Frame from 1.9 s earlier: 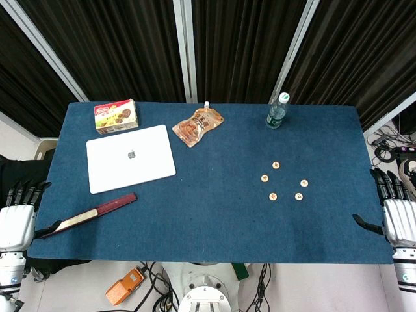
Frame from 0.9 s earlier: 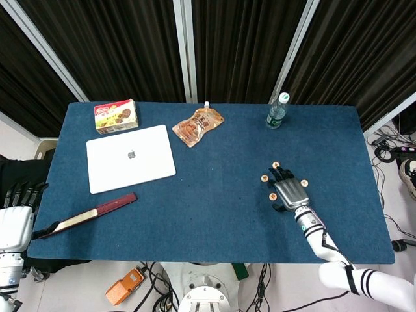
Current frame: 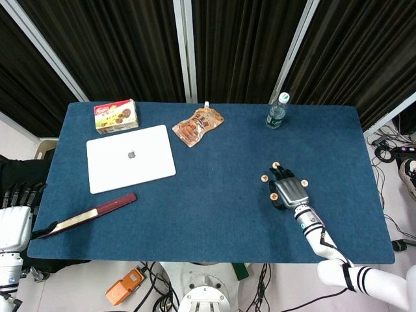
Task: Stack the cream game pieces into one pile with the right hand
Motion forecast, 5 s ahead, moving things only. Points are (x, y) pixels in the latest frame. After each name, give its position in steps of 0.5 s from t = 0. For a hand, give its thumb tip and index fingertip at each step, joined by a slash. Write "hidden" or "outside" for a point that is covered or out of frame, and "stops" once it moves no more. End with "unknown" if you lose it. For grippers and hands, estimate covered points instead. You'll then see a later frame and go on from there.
cream round game piece: (274, 196) (270, 182) (267, 177) stops
cream round game piece: (276, 165) hidden hidden hidden (276, 165) (276, 165) (276, 165) (275, 165) (270, 172) (267, 176) (268, 175)
right robot hand: (274, 201)/(272, 191) (269, 187)/(268, 177) (266, 183)/(266, 172) (265, 182)/(264, 172) (273, 178)/(270, 159) (278, 172)/(276, 159) (276, 171)/(275, 160) (275, 170)/(274, 160) (271, 177)/(269, 167) (268, 181)/(265, 171) (268, 181)/(266, 170)

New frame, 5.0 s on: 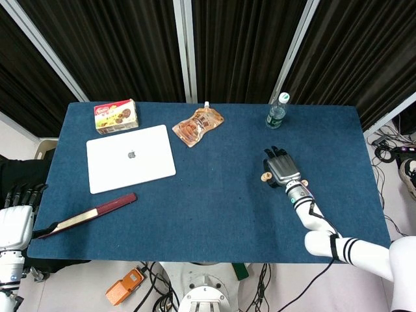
cream round game piece: (304, 183) (304, 183) (304, 183) (304, 183) (304, 183) (304, 182) (289, 175) (274, 171) (268, 173) stops
right robot hand: (268, 181)/(266, 170) (266, 180)/(264, 170) (276, 181)/(271, 166) (305, 188)/(303, 174) (306, 188)/(305, 177) (303, 187)/(303, 177) (289, 181)/(287, 170) (274, 177)/(272, 166) (268, 179)/(266, 168) stops

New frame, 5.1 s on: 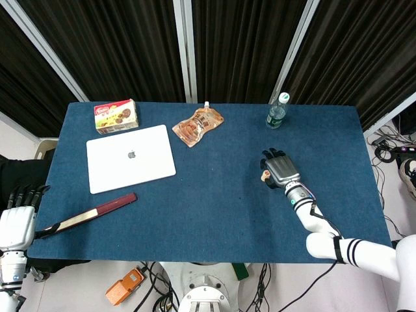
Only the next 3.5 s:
cream round game piece: hidden (298, 196) (298, 196) (298, 196) (298, 194) (285, 178) (272, 173) (268, 173)
right robot hand: (266, 179)/(263, 168) (302, 190)/(300, 168) (304, 206)/(302, 190) (299, 203)/(298, 191) (297, 199)/(296, 188) (284, 183)/(282, 173) (271, 178)/(269, 168) (267, 178)/(264, 168)

